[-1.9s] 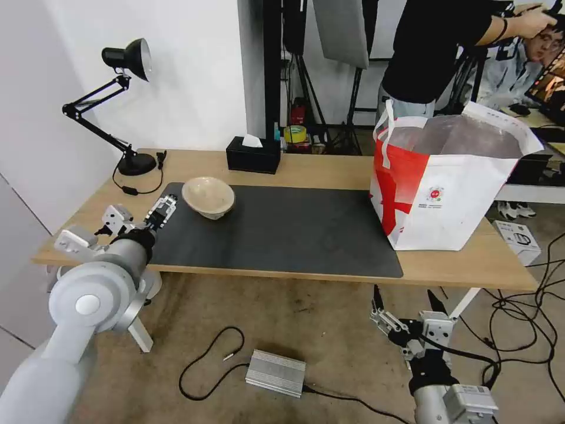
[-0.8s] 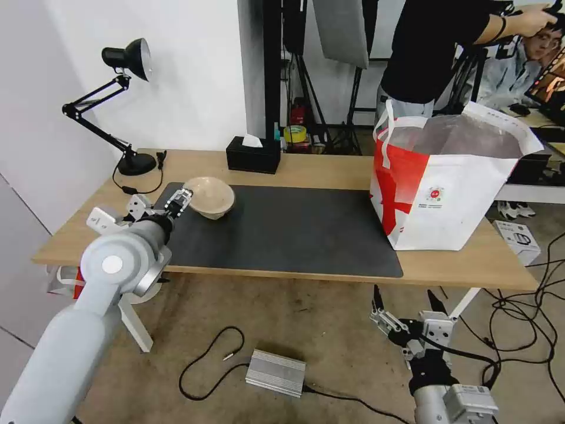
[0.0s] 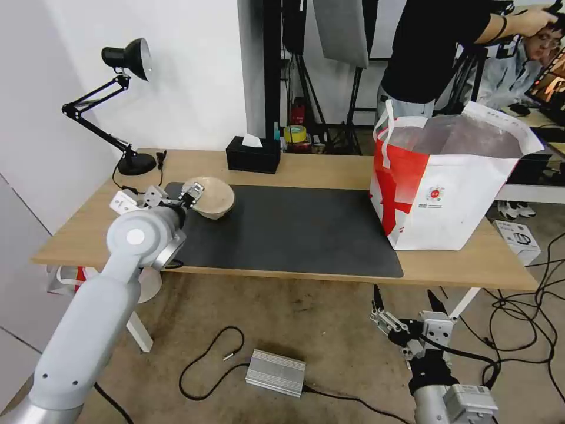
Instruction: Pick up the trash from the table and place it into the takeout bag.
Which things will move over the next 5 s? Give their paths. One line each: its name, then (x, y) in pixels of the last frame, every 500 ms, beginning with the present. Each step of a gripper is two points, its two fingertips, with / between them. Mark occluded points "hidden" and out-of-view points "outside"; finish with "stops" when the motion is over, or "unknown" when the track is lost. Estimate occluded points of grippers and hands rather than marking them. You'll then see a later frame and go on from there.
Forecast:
robot's left gripper: (182, 216)/(203, 186) (189, 213)/(209, 185) (190, 215)/(210, 187) (195, 211)/(214, 184) (198, 208)/(217, 182) (193, 202)/(213, 174) (184, 199)/(204, 171) (181, 205)/(201, 177) (190, 210)/(210, 184) stops

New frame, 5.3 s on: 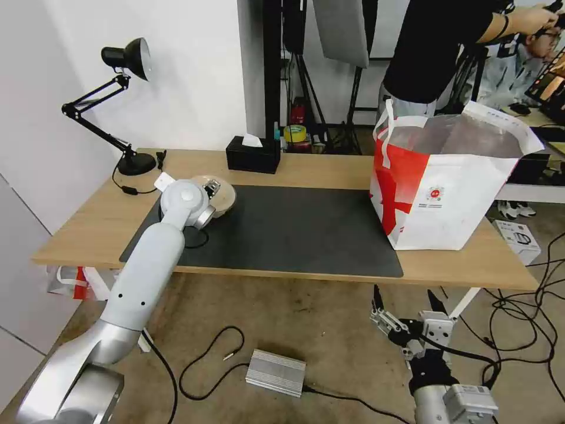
beige paper bowl: (210, 196) (210, 196) (210, 196) (214, 194) (224, 189) (225, 187) (238, 150) (264, 131) (295, 117) (327, 101) (349, 91)
robot's left gripper: (196, 213)/(215, 187) (201, 212)/(220, 186) (204, 212)/(222, 187) (207, 206)/(218, 191) (213, 201)/(215, 200) (214, 196)/(214, 195) (223, 160)/(223, 160) (244, 147)/(245, 147) (279, 131)/(279, 131) (312, 113)/(312, 113) (328, 106)/(328, 106)

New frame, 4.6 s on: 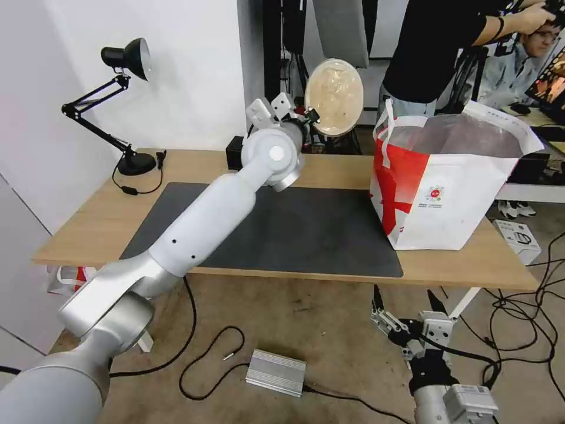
beige paper bowl: (334, 97) (353, 89) (377, 76) (394, 60) (398, 53) (411, 52) (435, 49) (438, 68) (435, 93) (432, 117) hidden
robot's left gripper: (315, 112)/(316, 112) (332, 103)/(332, 103) (354, 91)/(355, 91) (371, 74)/(372, 74) (369, 67)/(369, 67) (383, 68)/(383, 68) (405, 59)/(406, 59) (406, 91)/(406, 91) (400, 117)/(400, 117) (402, 130)/(402, 130) (404, 136)/(404, 136)

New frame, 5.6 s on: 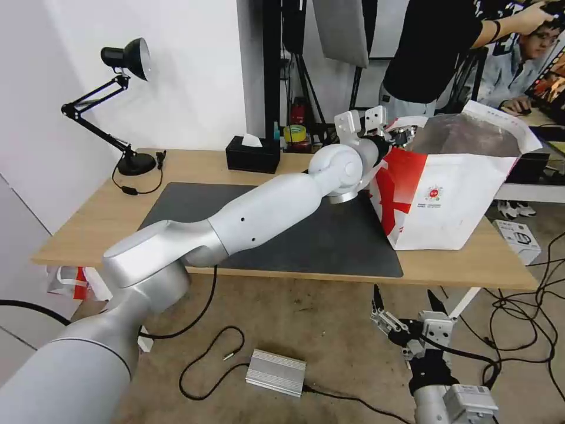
robot's left gripper: (399, 132)/(418, 127) (395, 128)/(437, 117) (375, 102)/(420, 91) (324, 100)/(368, 98) (268, 107)/(312, 111) (206, 146)/(252, 154) (195, 171)/(243, 179) (168, 208)/(220, 212) (164, 236)/(217, 238) (171, 261)/(223, 263) (174, 273)/(225, 274)

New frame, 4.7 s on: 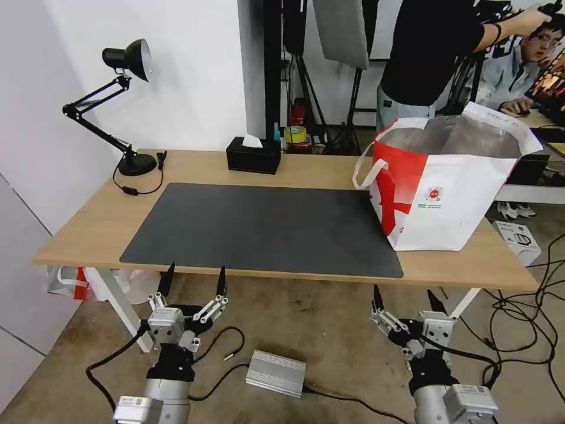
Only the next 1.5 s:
robot's left gripper: (172, 267)/(224, 269) (176, 276)/(226, 277) stops

